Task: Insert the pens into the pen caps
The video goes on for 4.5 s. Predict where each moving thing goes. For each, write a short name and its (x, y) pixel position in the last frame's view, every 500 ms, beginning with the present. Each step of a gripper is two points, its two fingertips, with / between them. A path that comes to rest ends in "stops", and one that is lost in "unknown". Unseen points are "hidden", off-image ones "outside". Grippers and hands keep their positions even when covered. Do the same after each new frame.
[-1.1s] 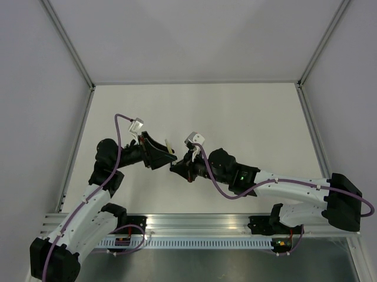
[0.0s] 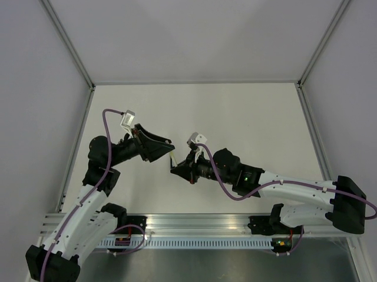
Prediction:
yellow highlighter pen: (172, 156) (173, 158) (172, 154) (178, 150) (185, 146) (186, 146) (185, 150) (184, 152) (181, 152) (180, 153)
robot's left gripper: (171, 140)/(174, 145) (172, 144)/(172, 145) (170, 142)/(170, 142) (169, 136)/(169, 136) (171, 133)/(178, 135) (151, 150)/(165, 148) (143, 149)/(158, 146) (150, 150)/(164, 149) (155, 149)/(168, 153) (156, 150)/(168, 155)
robot's right gripper: (172, 169)/(172, 169) (173, 170)/(173, 170) (175, 164)/(175, 164) (174, 158)/(174, 158) (183, 155)/(183, 155) (185, 158)/(185, 158) (184, 157)/(186, 157) (183, 152)/(196, 152) (205, 152)/(223, 150) (211, 148)/(228, 146)

